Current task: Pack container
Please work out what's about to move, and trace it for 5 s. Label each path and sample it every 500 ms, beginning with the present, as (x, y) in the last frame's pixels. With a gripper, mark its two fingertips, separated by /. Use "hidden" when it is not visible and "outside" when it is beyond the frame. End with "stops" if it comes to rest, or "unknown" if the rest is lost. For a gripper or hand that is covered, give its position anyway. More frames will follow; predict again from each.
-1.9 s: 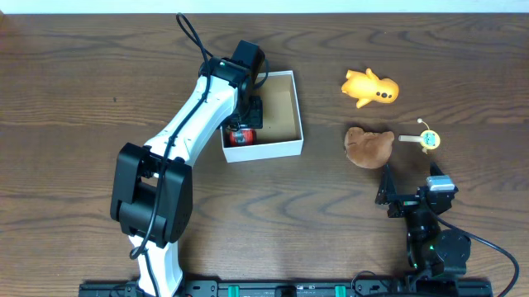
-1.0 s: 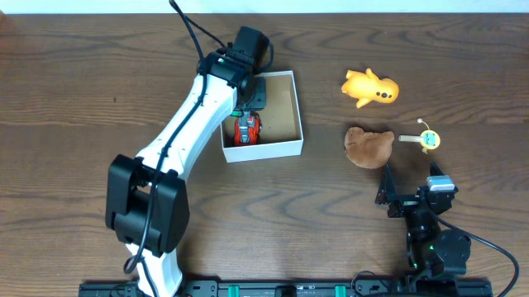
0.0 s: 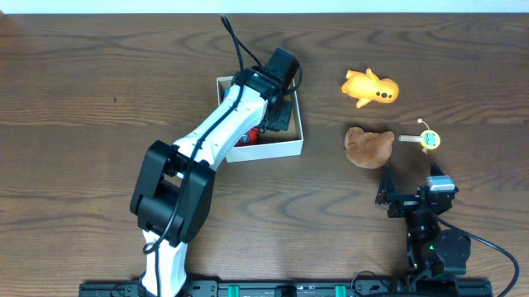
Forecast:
robot's left gripper: (267, 121)/(273, 122) (255, 125)/(261, 126) (245, 122)/(251, 124) (252, 112)/(266, 116) (186, 52)/(210, 51) (109, 59)/(151, 47) stops
robot's right gripper: (385, 165)/(430, 163) (386, 165)/(431, 163) (387, 164)/(432, 163) (387, 164)/(432, 163) (387, 164)/(432, 163) (387, 164)/(432, 163) (388, 164)/(434, 163) (425, 149)/(475, 162) (440, 60)/(493, 74) (447, 80)/(481, 111) (439, 89)/(470, 121)

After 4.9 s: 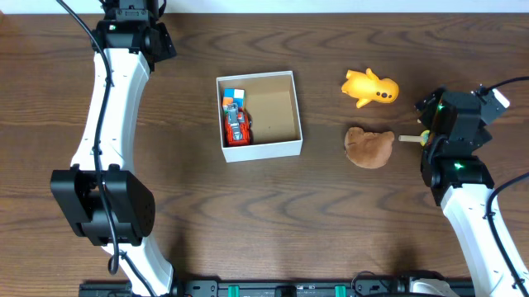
robot's right gripper: (442, 89)/(473, 121) (451, 69)/(484, 103) (440, 97)/(464, 133) (424, 110)/(443, 146) (422, 110)/(432, 147) (418, 125)/(420, 159) (416, 134)/(417, 148) (416, 137)/(417, 148) (416, 141)/(419, 158) (415, 132)/(433, 157) (410, 140)/(430, 149)

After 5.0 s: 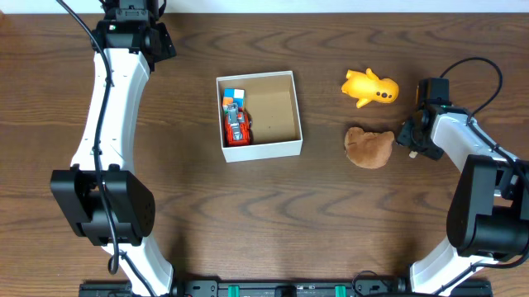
yellow rattle drum: (424, 139) (423, 139) (423, 140) (423, 140) (423, 139) (416, 90) (355, 30) (282, 50) (265, 79) (263, 107) (263, 117)
robot's right gripper: (410, 140)/(430, 149) (414, 144)/(424, 151) (414, 147)/(422, 152) (413, 147)/(421, 153) (417, 147)/(420, 149) (416, 105)/(420, 107) (350, 45)/(354, 45) (283, 64)/(286, 62) (281, 91)/(282, 87) (277, 118)/(278, 115) (277, 126)/(279, 123)

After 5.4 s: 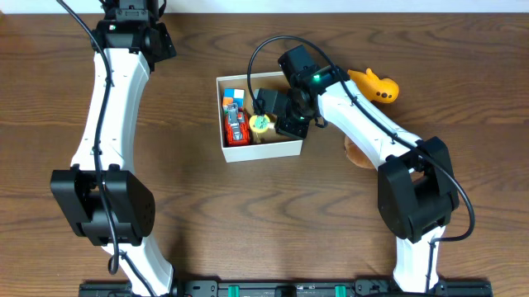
yellow rattle drum: (265, 125) (268, 135) (269, 139) stops
brown plush toy: (369, 147) (369, 147) (369, 147) (369, 147) (368, 149) (365, 141) (360, 91) (316, 69) (279, 77) (271, 102) (264, 122)
robot's right gripper: (278, 135)/(282, 120) (266, 118)/(277, 89) (343, 63)/(376, 48) (363, 109)/(402, 104) (356, 157)/(391, 143) (353, 166)/(383, 151) (355, 110)/(378, 100) (309, 76)/(330, 63) (272, 96)/(292, 77) (271, 120)/(288, 101) (265, 139)/(281, 118)

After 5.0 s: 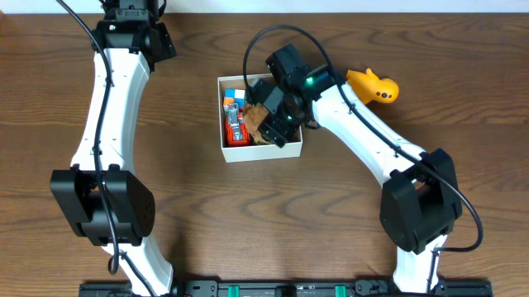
brown plush toy: (264, 122) (266, 126) (268, 126) (269, 119) (269, 118) (269, 120) (269, 120) (269, 131) (273, 114) (273, 107) (273, 101)
robot's right gripper: (265, 139)/(281, 118) (263, 144)/(282, 117) (262, 144)/(282, 116) (263, 136)/(282, 110) (268, 111)/(282, 92) (276, 90)/(279, 86) (276, 102)/(279, 99) (277, 121)/(277, 120) (283, 106)/(283, 106) (286, 97)/(286, 97) (281, 85)/(281, 85)

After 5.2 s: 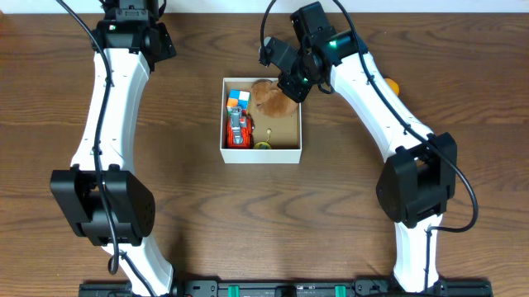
brown plush toy: (274, 98) (266, 99) (273, 120) (272, 121) (271, 122) (270, 123) (271, 122) (271, 123) (270, 113) (269, 112) (274, 133)
robot's right gripper: (281, 85)/(281, 85) (273, 96)/(273, 96) (280, 117)/(280, 117) (282, 127)/(282, 127) (278, 140)/(279, 139) (273, 147)/(282, 127) (265, 129)/(276, 101) (275, 123)/(276, 119) (273, 107)/(273, 107) (271, 110)/(271, 110) (277, 134)/(277, 134)

